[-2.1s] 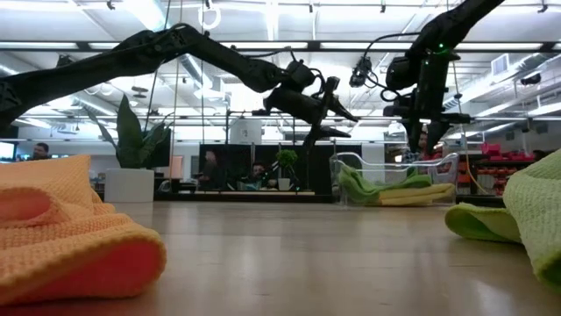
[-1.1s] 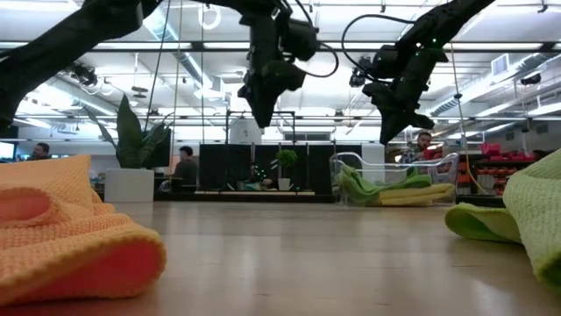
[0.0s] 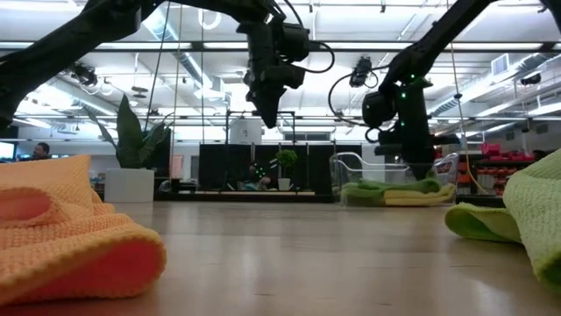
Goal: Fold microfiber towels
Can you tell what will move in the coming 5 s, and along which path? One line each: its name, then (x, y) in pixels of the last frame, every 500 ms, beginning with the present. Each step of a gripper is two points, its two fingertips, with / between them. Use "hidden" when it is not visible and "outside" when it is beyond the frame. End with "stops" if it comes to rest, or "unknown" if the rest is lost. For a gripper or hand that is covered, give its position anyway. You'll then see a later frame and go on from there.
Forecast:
robot's left gripper: (270, 128)/(272, 127) (265, 130)/(267, 128) (259, 127)/(262, 125) (278, 108)/(280, 105) (329, 36)/(344, 24) (216, 66)/(241, 56) outside outside outside outside outside
robot's right gripper: (423, 185)/(423, 185) (390, 154)/(391, 154) (387, 76)/(388, 76) (454, 35)/(455, 37) outside outside outside outside outside stops

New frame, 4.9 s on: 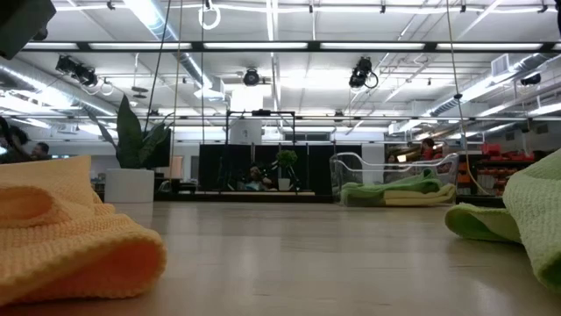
orange microfiber towel: (63, 235) (63, 234) (65, 200) (77, 199) (82, 206) stops
robot's left gripper: outside outside (67, 54)/(67, 54) (222, 80)/(222, 80) (267, 43)/(267, 43) outside (240, 62)/(248, 53) (143, 78)/(149, 74) (171, 95)/(182, 85) (179, 111)/(194, 102) (174, 125)/(187, 118)
robot's right gripper: outside outside outside outside (524, 10)/(523, 12) (515, 31)/(506, 45) outside/(544, 37) outside outside outside outside

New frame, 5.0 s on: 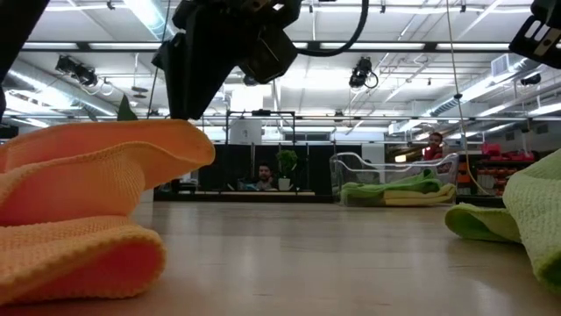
orange microfiber towel: (82, 207) (82, 207) (111, 204) (159, 198) (207, 192) (270, 169) (344, 135) (383, 118) (370, 128) (356, 138) (349, 144)
robot's left gripper: (174, 125)/(187, 118) (177, 143)/(189, 138) (183, 143)/(192, 140) (190, 138)/(190, 138) (263, 64)/(264, 63) (329, 12)/(330, 11) outside outside (348, 8)/(348, 8) stops
robot's right gripper: outside outside outside outside outside/(543, 26) (450, 28)/(447, 45) (397, 58)/(400, 70) (371, 90)/(376, 98) (404, 56)/(408, 68) (418, 76)/(425, 91) (402, 106)/(409, 115)

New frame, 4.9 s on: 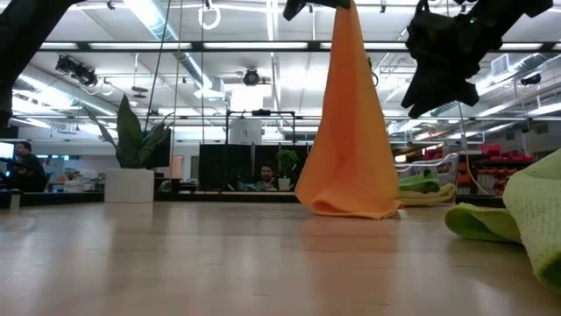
orange microfiber towel: (348, 145) (353, 139) (364, 132) (381, 127) (388, 126) (387, 125) (386, 123) (380, 124) (361, 130) (370, 117) (351, 103)
robot's left gripper: (348, 9)/(348, 8) outside outside outside outside outside outside outside outside (289, 16)/(289, 15) outside
robot's right gripper: (404, 107)/(411, 116) (398, 114)/(400, 122) (399, 106)/(395, 116) (398, 106)/(385, 115) (397, 82)/(379, 96) (362, 66)/(346, 79) (384, 69)/(380, 71) (426, 81)/(425, 81) (423, 56)/(423, 56) (422, 25)/(422, 25) (420, 12)/(420, 12)

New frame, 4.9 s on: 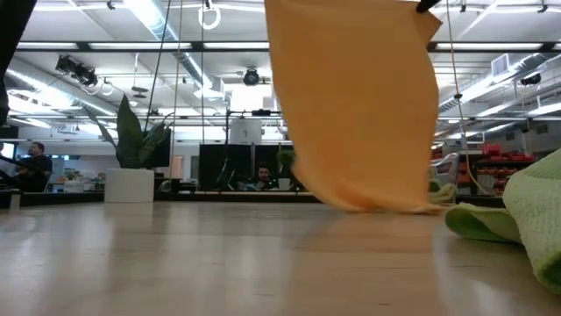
orange microfiber towel: (358, 102) (325, 108) (346, 103) (367, 98) (365, 100) (350, 107) (341, 113) (339, 96) (355, 99) (286, 118) (273, 121)
robot's right gripper: (419, 14)/(419, 14) (400, 7)/(400, 7) outside outside outside outside outside outside outside outside outside

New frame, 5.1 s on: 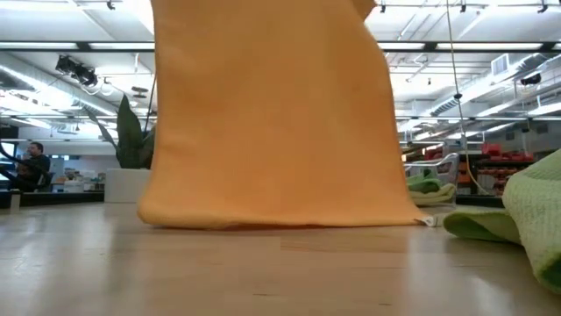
orange microfiber towel: (274, 121) (266, 153) (279, 159) (288, 164) (298, 171) (309, 187) (307, 194) (301, 200) (296, 205) stops
robot's left gripper: (155, 1)/(155, 1) (169, 65)/(170, 65) (193, 107)/(193, 107) (203, 101)/(204, 101) (198, 132)/(198, 132) (207, 145)/(207, 145) (205, 162)/(206, 162) (195, 168)/(198, 165) (199, 164)/(207, 157) (190, 161)/(202, 156) (155, 164)/(165, 163)
robot's right gripper: outside (339, 68)/(339, 68) (340, 102)/(340, 102) (351, 95)/(351, 95) (385, 125)/(385, 125) (418, 164)/(418, 164) (424, 171)/(424, 172) (419, 167)/(417, 173) (419, 166)/(415, 176) (396, 158)/(395, 169) (402, 147)/(401, 158)

